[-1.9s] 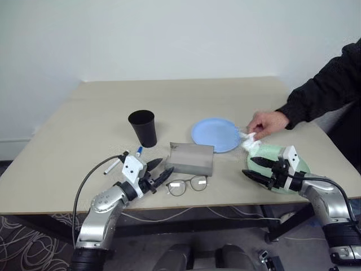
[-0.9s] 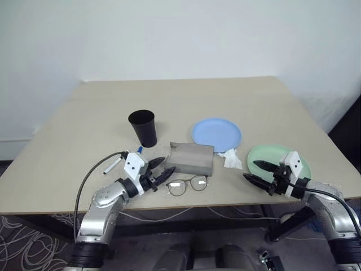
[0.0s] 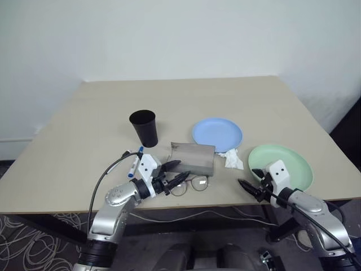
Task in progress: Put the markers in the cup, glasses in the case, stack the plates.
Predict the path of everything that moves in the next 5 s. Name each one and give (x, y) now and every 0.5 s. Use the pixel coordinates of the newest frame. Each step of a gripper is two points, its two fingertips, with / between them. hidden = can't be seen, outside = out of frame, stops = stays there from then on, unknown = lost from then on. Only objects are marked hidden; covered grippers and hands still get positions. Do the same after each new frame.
green plate: (280, 168) (282, 167) (278, 164) (266, 131) (227, 120) (219, 131) stops
crumpled white tissue: (232, 159) (232, 159) (232, 159) (232, 159) (232, 159) (232, 159) (232, 159) (232, 159) (242, 154) (238, 131) (224, 136)
right gripper: (252, 169)/(237, 180) (254, 167)/(243, 174) (253, 167)/(250, 169) (244, 142)/(242, 144) (215, 132)/(213, 135) (220, 123)/(216, 133) (240, 142)/(230, 155) (239, 154)/(228, 163) (246, 153)/(239, 158) (240, 132)/(237, 135) (232, 122)/(225, 130)

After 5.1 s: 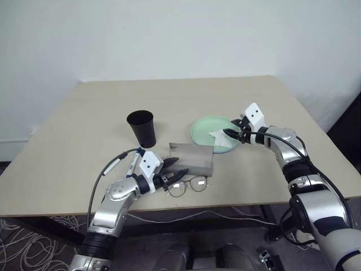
eyeglasses: (188, 185) (188, 185) (188, 185) (188, 185) (190, 187) (188, 182) (191, 159) (196, 153) (193, 161) stops
left gripper: (179, 158)/(188, 169) (171, 163)/(178, 176) (187, 170)/(186, 185) (191, 176)/(189, 189) (193, 181)/(191, 185) (190, 176)/(189, 179) (191, 154)/(190, 157) (197, 148)/(196, 150) (195, 156)/(193, 159) (192, 144)/(197, 155) (191, 121)/(194, 132)
right gripper: (231, 121)/(223, 130) (239, 138)/(231, 146) (227, 160)/(222, 172) (224, 165)/(219, 177) (223, 165)/(218, 177) (224, 165)/(218, 176) (225, 164)/(218, 176) (225, 164)/(218, 175) (226, 165)/(219, 176) (225, 164)/(218, 175) (223, 161)/(217, 172)

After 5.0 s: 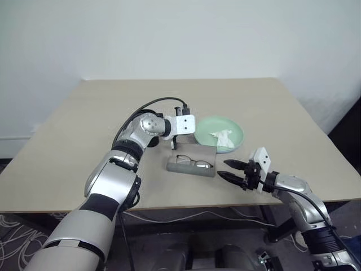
blue-capped marker: hidden hidden (136, 162) (136, 162) (136, 162) (136, 162) hidden (140, 168) (161, 134) (143, 86) hidden
left gripper: (191, 121)/(194, 132) (187, 134)/(190, 145) (178, 153)/(184, 162) (158, 138)/(170, 146) (132, 146)/(149, 148) (133, 148)/(148, 148) (135, 151)/(147, 152) (141, 155)/(146, 156) (165, 120)/(171, 122) (143, 74)/(152, 75) (138, 82)/(158, 84)
right gripper: (223, 161)/(217, 172) (224, 158)/(217, 168) (223, 157)/(217, 168) (219, 156)/(214, 167) (213, 155)/(208, 167) (214, 158)/(209, 169) (217, 160)/(211, 171) (217, 160)/(212, 171) (216, 158)/(211, 169) stops

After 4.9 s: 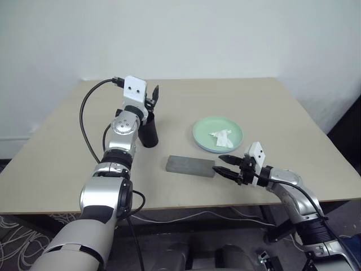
black-capped marker: hidden hidden (117, 162) (117, 162) (117, 162) (132, 160) (153, 156) (154, 121) (142, 95) hidden hidden
left gripper: (139, 84)/(158, 85) (130, 83)/(150, 87) (106, 103)/(124, 112) (114, 126)/(129, 134) (122, 148)/(135, 156) (142, 149)/(149, 153) (167, 144)/(170, 148) (160, 104)/(165, 107) (143, 75)/(150, 77) (138, 82)/(155, 86) (146, 84)/(162, 92)

